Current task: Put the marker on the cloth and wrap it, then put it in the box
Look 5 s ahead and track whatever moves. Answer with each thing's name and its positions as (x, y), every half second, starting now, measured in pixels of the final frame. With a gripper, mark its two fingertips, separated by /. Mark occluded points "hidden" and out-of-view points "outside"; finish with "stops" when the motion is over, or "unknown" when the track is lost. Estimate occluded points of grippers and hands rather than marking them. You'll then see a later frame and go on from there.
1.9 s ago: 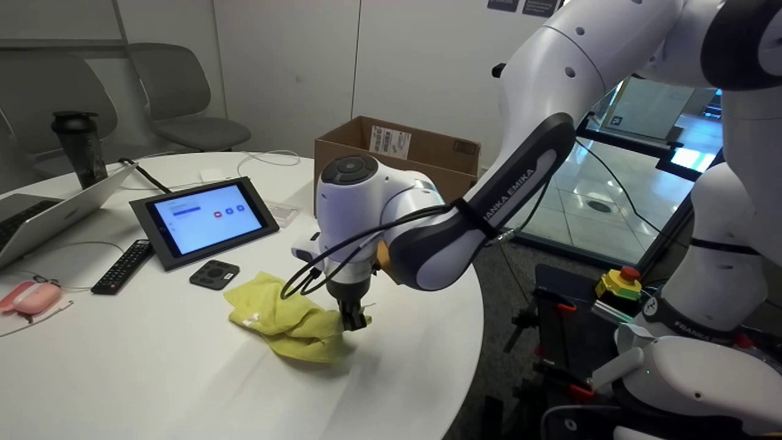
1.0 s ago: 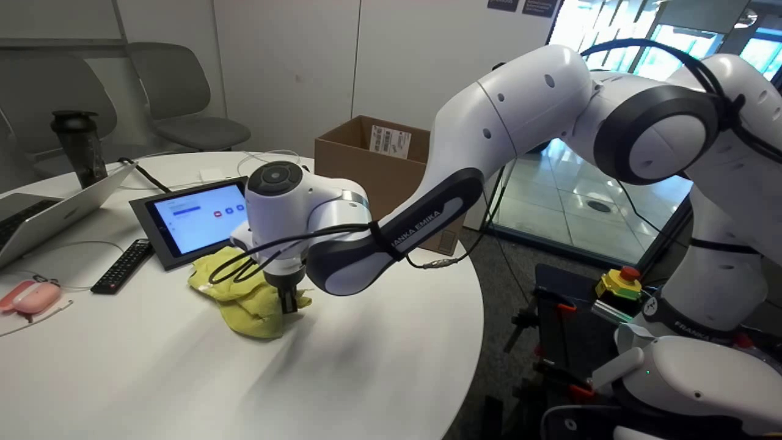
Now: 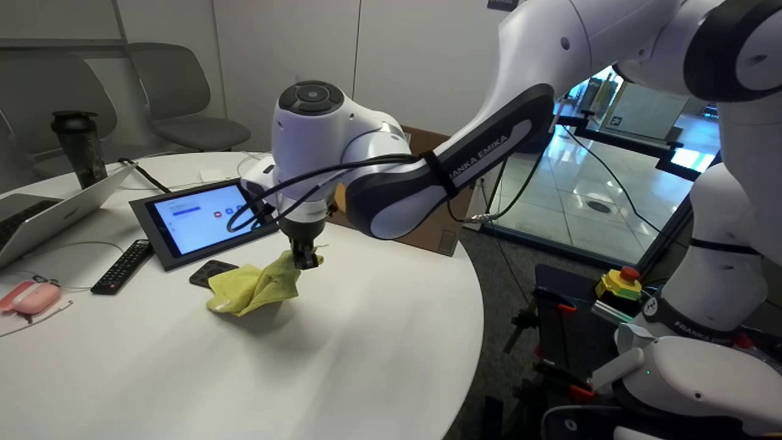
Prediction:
yellow cloth: (259, 286) (273, 300) (269, 306) (269, 306) (271, 302) (271, 302) (266, 302) (261, 303) stops
gripper: (297, 260)/(298, 264) (318, 267)/(320, 271) (304, 279)/(306, 283) (284, 281)/(285, 285) (281, 287)/(281, 296) (282, 273)/(281, 295) (269, 248)/(263, 284) (272, 252)/(268, 287) (277, 267)/(280, 297) (291, 273)/(292, 301) (285, 281)/(285, 310)

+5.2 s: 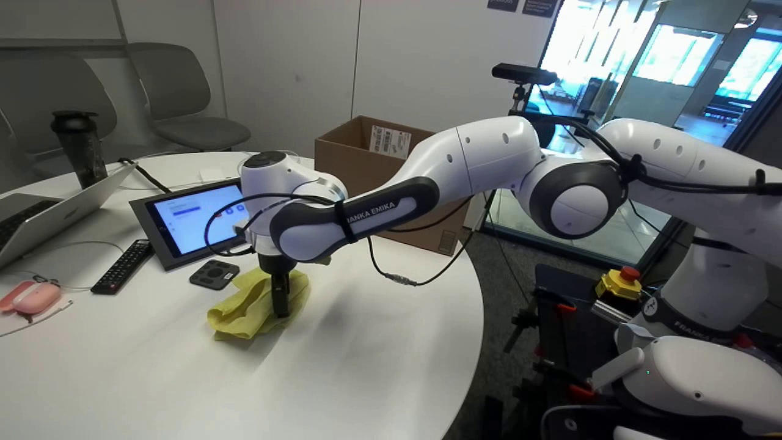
yellow cloth: (258, 303) (263, 300) (268, 282) (268, 222) (296, 161) (345, 134) (384, 129) (398, 130) hidden hidden hidden
gripper: (286, 286)/(286, 315) (292, 291)/(291, 309) (294, 284)/(294, 289) (287, 227)/(287, 228) (313, 167)/(313, 168) (365, 138)/(364, 139) (398, 134)/(397, 134) (424, 135)/(409, 140) (428, 134)/(400, 145) (423, 118)/(393, 133) (457, 88)/(430, 105)

